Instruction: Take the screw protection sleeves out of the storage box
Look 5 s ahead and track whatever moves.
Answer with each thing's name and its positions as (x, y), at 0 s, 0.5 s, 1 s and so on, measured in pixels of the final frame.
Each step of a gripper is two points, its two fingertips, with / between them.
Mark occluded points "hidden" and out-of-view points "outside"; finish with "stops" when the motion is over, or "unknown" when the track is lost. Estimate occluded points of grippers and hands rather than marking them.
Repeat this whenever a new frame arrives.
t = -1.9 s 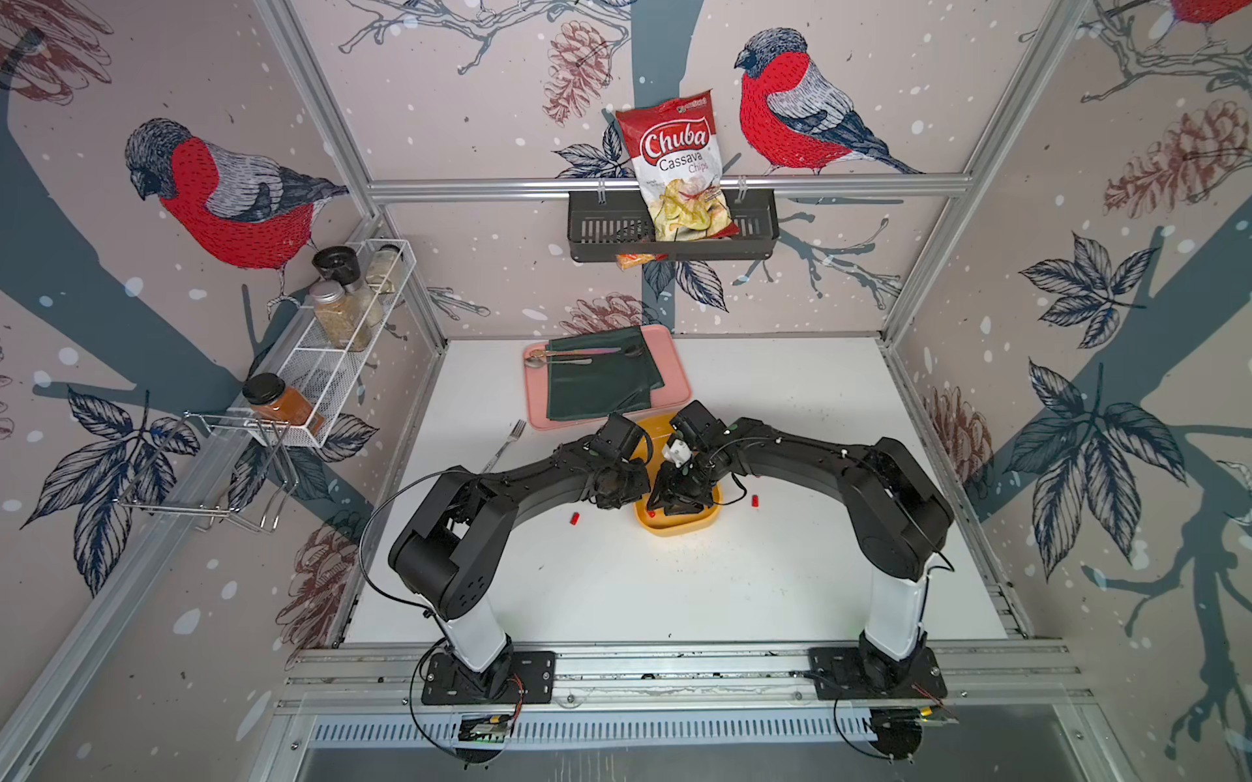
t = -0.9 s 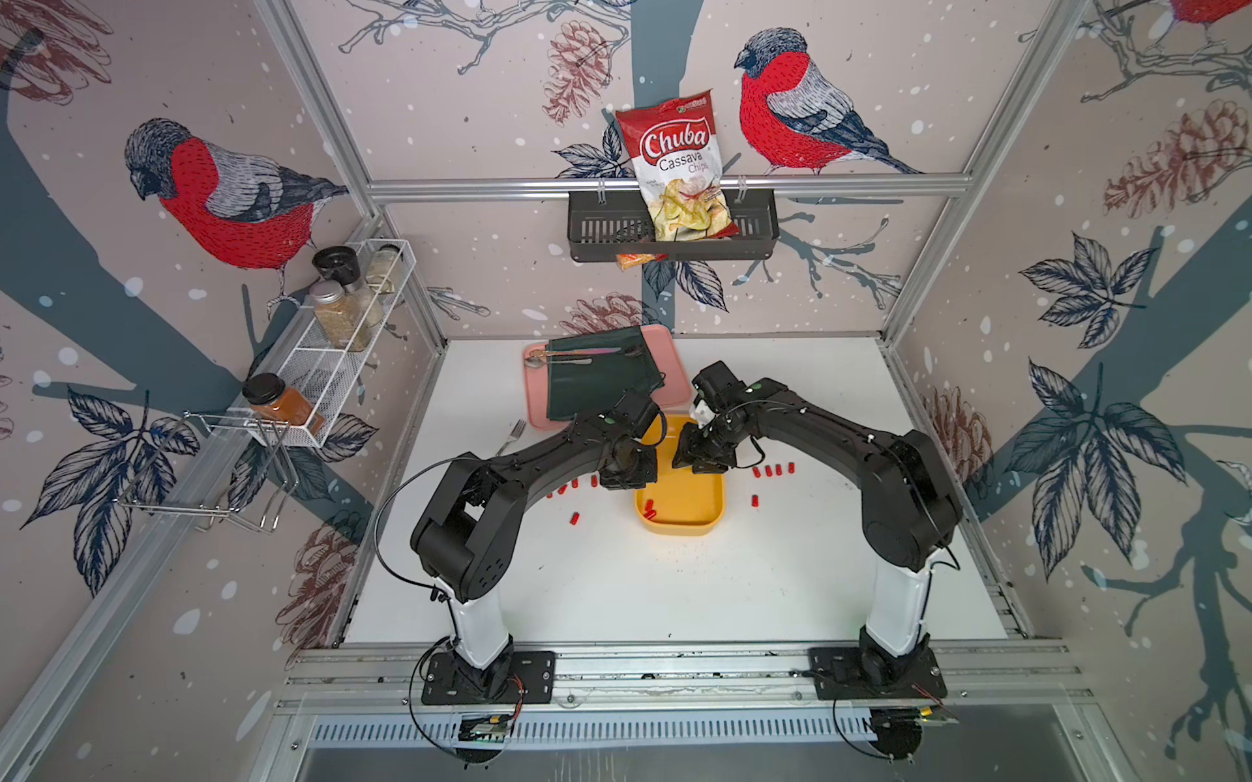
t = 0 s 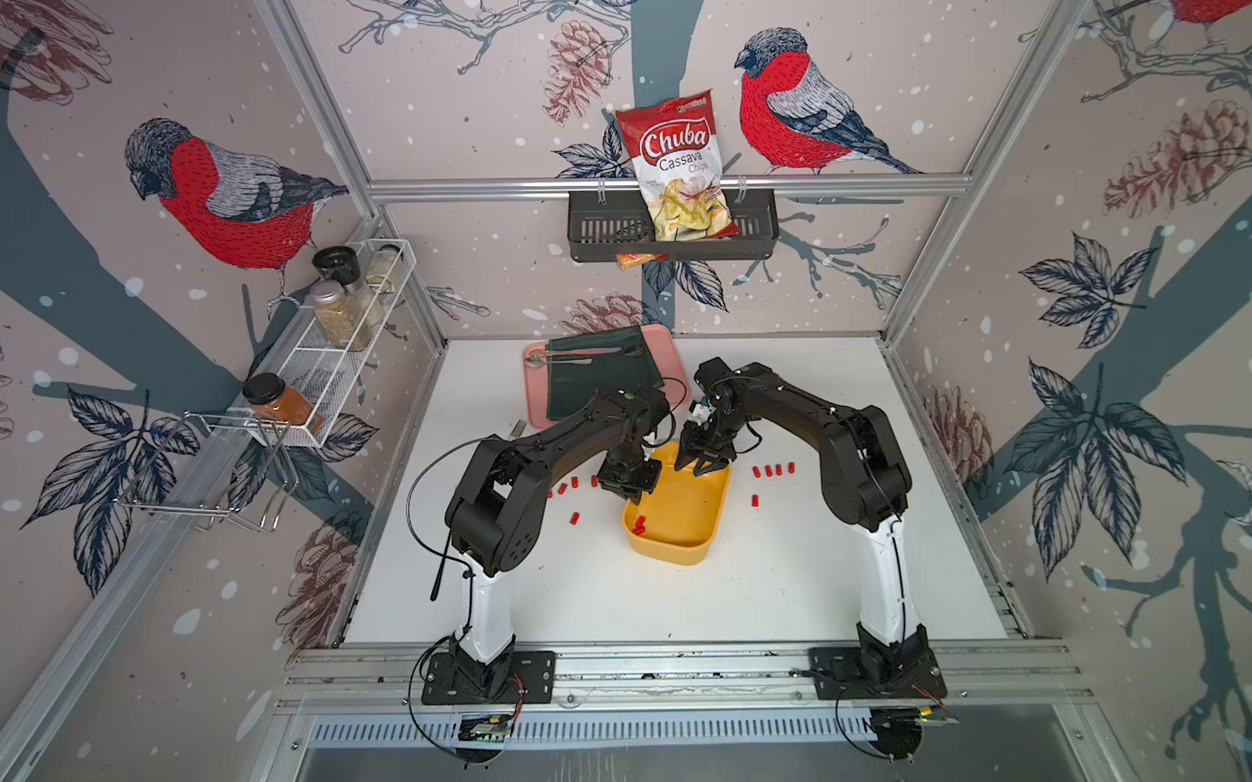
red screw protection sleeve: (642, 520) (674, 501) (701, 484) (688, 478) (687, 467) hidden hidden hidden hidden hidden hidden
red screw protection sleeve: (638, 530) (662, 521) (689, 510) (697, 485) (694, 467) hidden hidden hidden hidden (683, 452) (687, 452)
robot's right gripper: (676, 468)/(694, 473) (669, 473)/(687, 479) (668, 453)/(686, 459) (667, 438)/(686, 444) (677, 470)/(698, 470) (678, 464)/(698, 460) (685, 466)/(700, 462) (690, 464)/(697, 462) (691, 460)/(693, 460) (697, 455)/(699, 455) (762, 499)/(765, 499)

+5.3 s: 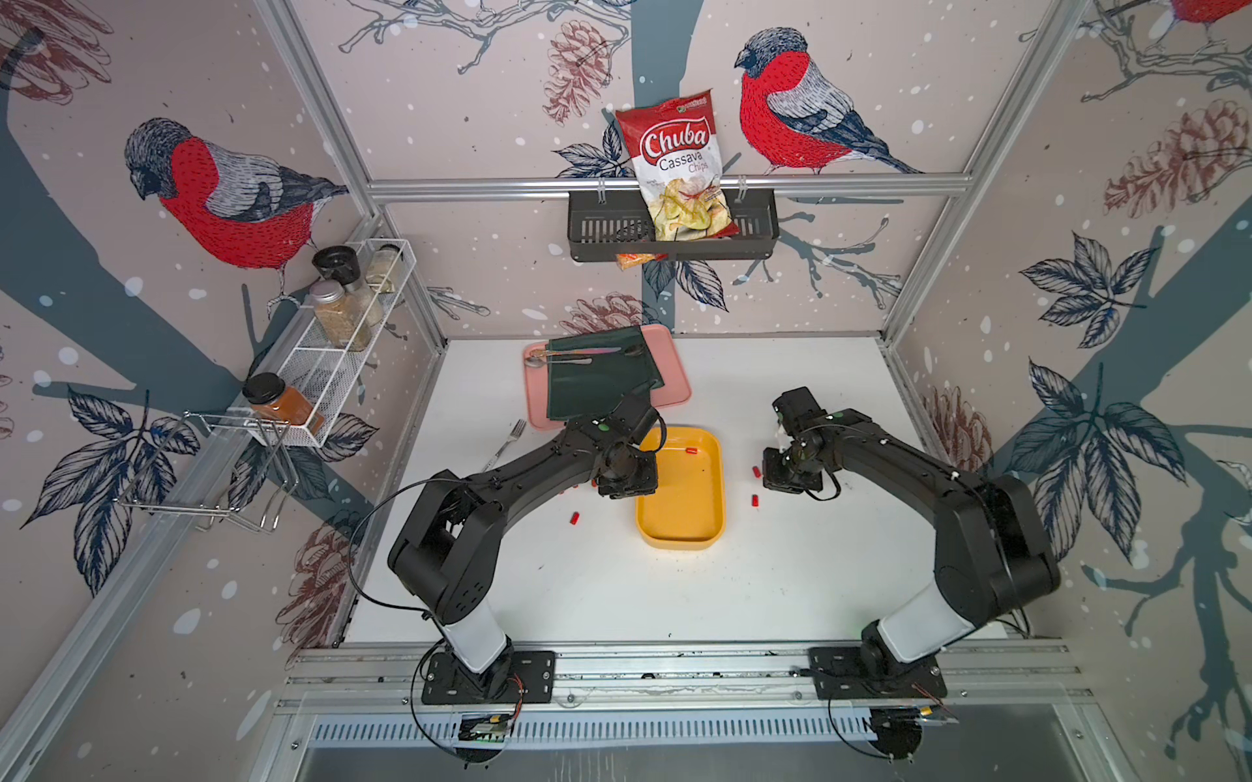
robot's right gripper: (771, 487)/(773, 487) (808, 475)/(810, 475) (805, 474)/(807, 474) (802, 469)/(804, 470) (793, 463)/(808, 466) (797, 447)/(812, 450) (766, 427)/(783, 430) (795, 449)/(812, 451) (798, 457)/(811, 458) (792, 460)/(797, 460) (787, 457)/(803, 458)

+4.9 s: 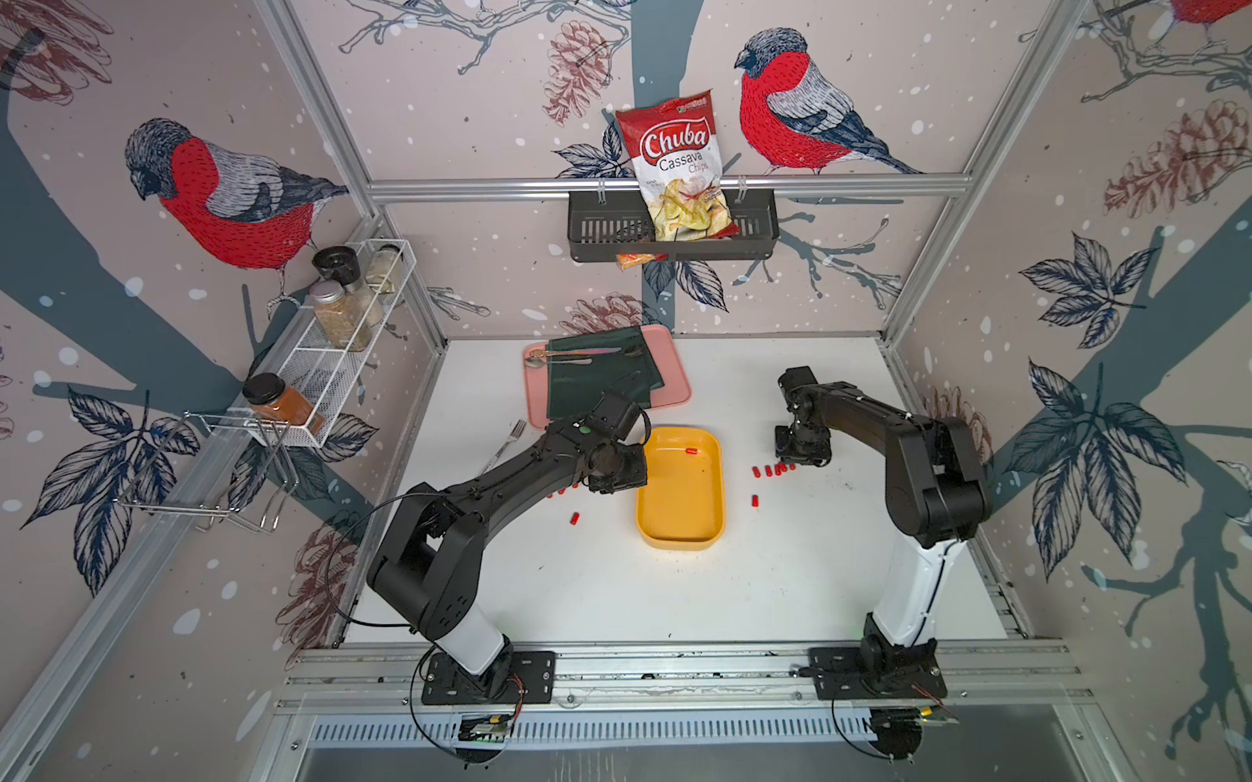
robot's left gripper: (626, 482)/(646, 477) (630, 457)/(651, 454) (673, 443)/(693, 448) (680, 457)/(697, 460) (680, 453)/(696, 455) (690, 449)/(693, 449) (691, 446)/(691, 446) (689, 452)/(698, 451) (687, 447)/(700, 446) (695, 443)/(695, 443) (695, 435)/(695, 435)
robot's right gripper: (786, 461)/(801, 463) (738, 431)/(757, 435) (726, 436)/(744, 442) stops

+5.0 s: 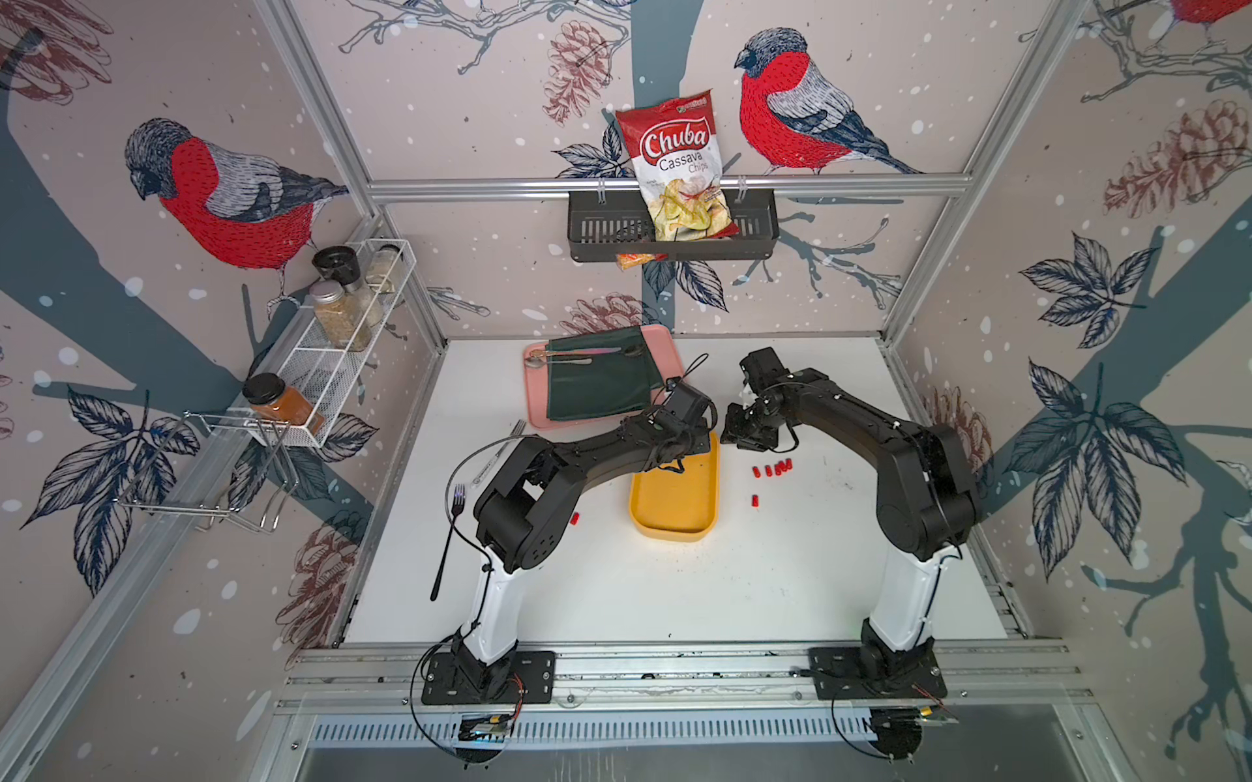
robot's left gripper: (695, 436)/(695, 436) (611, 461)/(612, 461) (551, 500)/(551, 500) (527, 502)/(527, 502) (528, 501)/(528, 501) (536, 497)/(536, 496) (535, 496)/(537, 491) (529, 493)/(535, 481) (530, 472)/(532, 468) (534, 499)/(534, 499) (536, 489)/(536, 488)

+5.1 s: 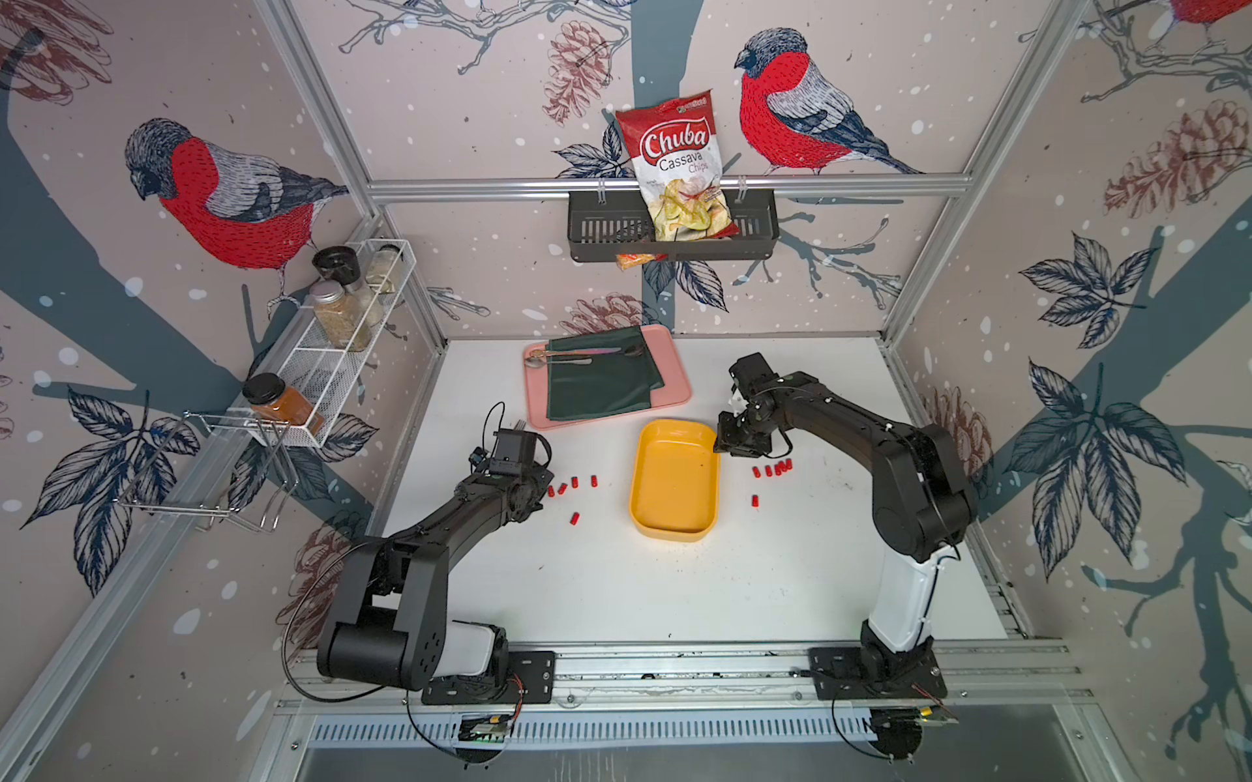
robot's left gripper: (535, 487)/(535, 486) (536, 487)/(541, 481) (533, 483)/(541, 476) (534, 493)/(542, 489) (537, 487)/(538, 486) (550, 513)/(551, 512) (557, 514)/(557, 514) (565, 507)/(566, 506) (566, 508)/(568, 508) (559, 515)/(569, 513) (554, 493)/(568, 489)

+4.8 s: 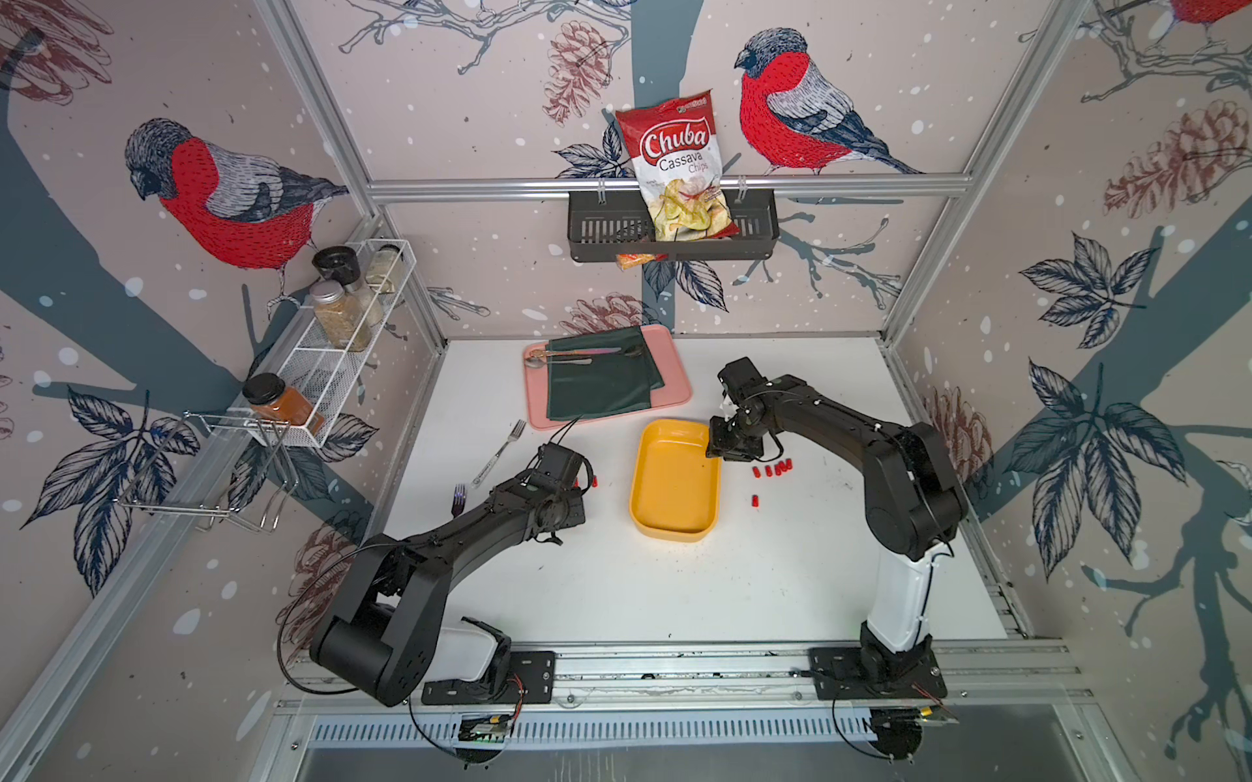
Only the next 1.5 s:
robot's left gripper: (558, 512)/(569, 510) (493, 456)/(528, 436) (441, 480)/(488, 454) (464, 458)/(510, 443)
robot's right gripper: (706, 455)/(723, 458) (759, 399)/(781, 406) (849, 446)/(898, 465) (848, 439)/(896, 456)

